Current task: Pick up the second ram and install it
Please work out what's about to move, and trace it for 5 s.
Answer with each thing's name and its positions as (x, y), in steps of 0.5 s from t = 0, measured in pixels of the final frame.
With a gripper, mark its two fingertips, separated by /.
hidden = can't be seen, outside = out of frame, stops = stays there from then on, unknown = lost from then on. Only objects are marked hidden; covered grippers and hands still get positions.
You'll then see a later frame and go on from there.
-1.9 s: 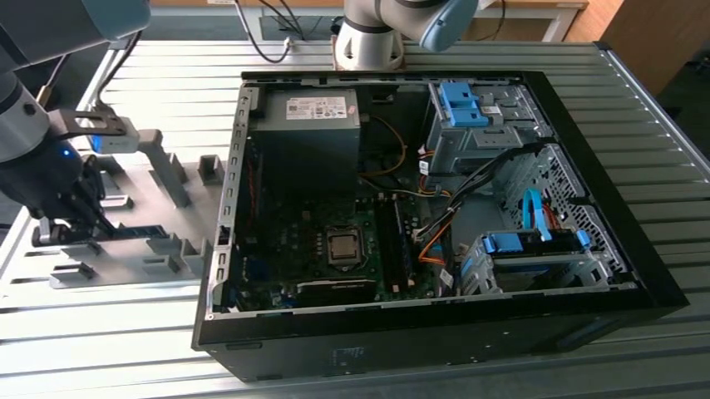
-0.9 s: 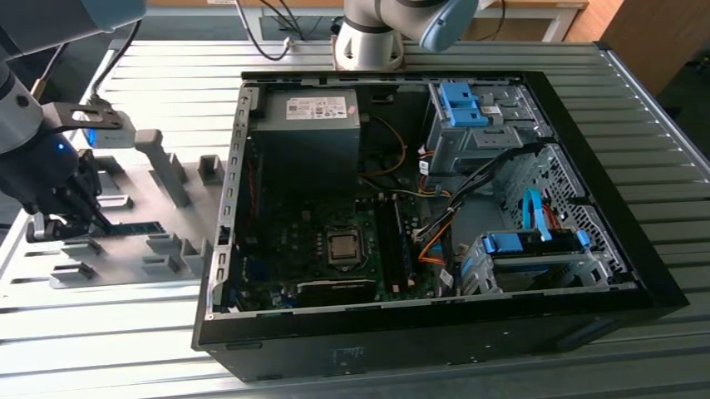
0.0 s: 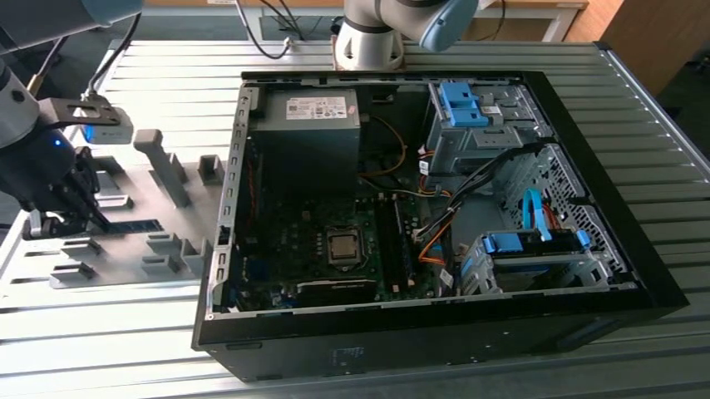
green RAM stick: (102, 229) (101, 228) (100, 227) (100, 226) (99, 225) (98, 224) (96, 223) (95, 221) stops
gripper: (102, 230)/(101, 233) (101, 229)/(100, 232) (100, 228)/(100, 231) (100, 227)/(99, 230) (98, 226)/(98, 229) (97, 225)/(96, 228) (96, 224)/(95, 227) (95, 222)/(94, 225) stops

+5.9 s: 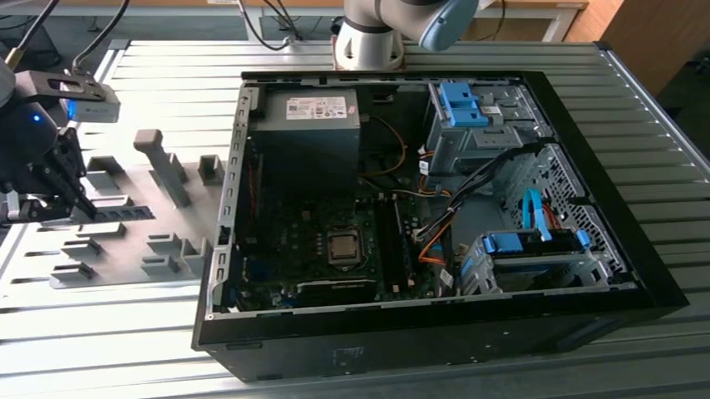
green RAM stick: (92, 216) (92, 216) (91, 215) (90, 214) (88, 212) (87, 211) (86, 209) (86, 209) (84, 207) stops
gripper: (90, 218)/(89, 220) (89, 217)/(88, 220) (88, 216)/(87, 219) (87, 215)/(86, 218) (85, 213)/(84, 216) (83, 212)/(82, 215) (82, 211)/(81, 214) (81, 210)/(80, 213) (80, 209)/(79, 212) stops

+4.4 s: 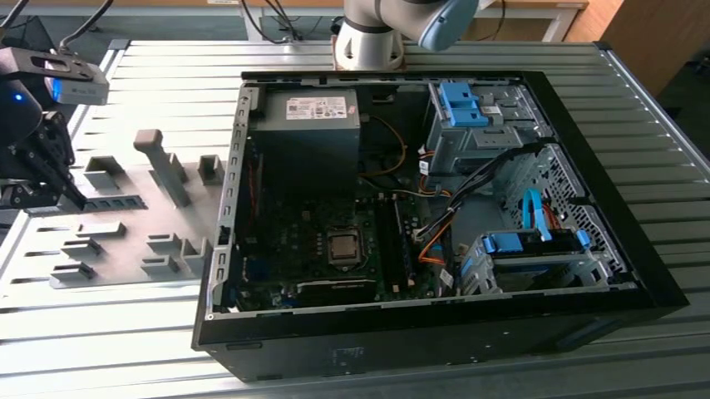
green RAM stick: (83, 206) (81, 204) (80, 203) (78, 201) (77, 200) (76, 199) (74, 197) (72, 195) (70, 193) (67, 191) (65, 189)
gripper: (79, 208)/(78, 211) (78, 206)/(76, 209) (76, 205)/(75, 208) (74, 203)/(73, 206) (72, 201)/(71, 204) (71, 200)/(70, 203) (70, 199)/(69, 202) (68, 197)/(67, 200) (66, 195)/(64, 198) (64, 192)/(62, 196) (61, 191)/(60, 194)

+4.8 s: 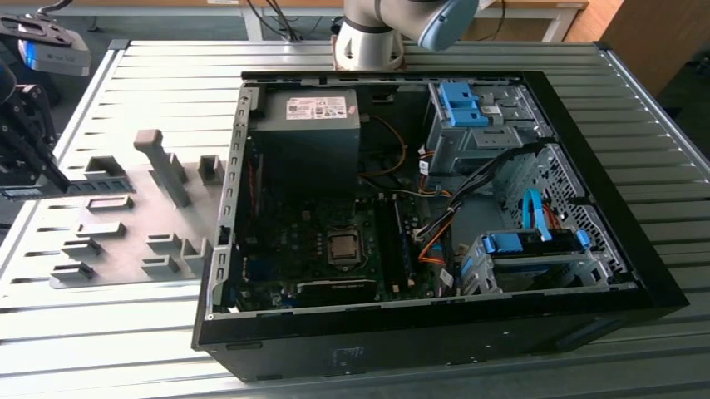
green RAM stick: (65, 190) (63, 187) (61, 185) (59, 182) (57, 179) (55, 177) (52, 175) (50, 172) (48, 169) (45, 166) (40, 162)
gripper: (62, 191)/(61, 194) (60, 189)/(59, 192) (58, 187)/(56, 190) (55, 184)/(54, 187) (53, 182)/(51, 185) (51, 180)/(49, 183) (48, 177)/(47, 181) (45, 175)/(44, 178) (43, 172)/(41, 176) (40, 169)/(38, 172) (36, 166)/(35, 169)

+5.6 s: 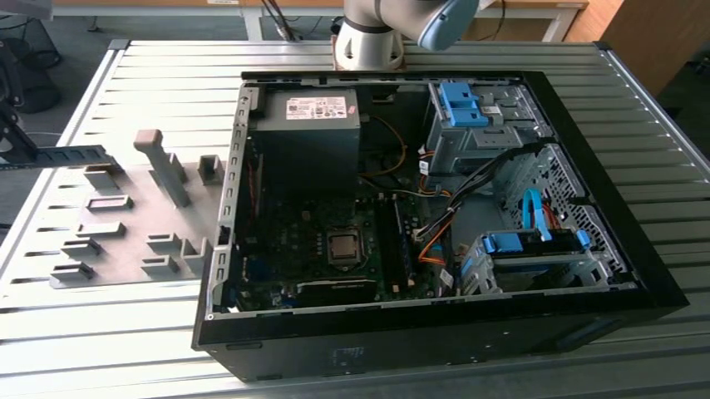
green RAM stick: (33, 157) (29, 153) (26, 149) (22, 145) (17, 139) (11, 133) (7, 126) (4, 122) (3, 119) (1, 115) (0, 113)
gripper: (32, 162)/(30, 165) (28, 158)/(27, 162) (25, 155)/(23, 158) (21, 151)/(19, 154) (14, 145)/(13, 148) (8, 139)/(6, 142) (2, 133)/outside outside outside stops

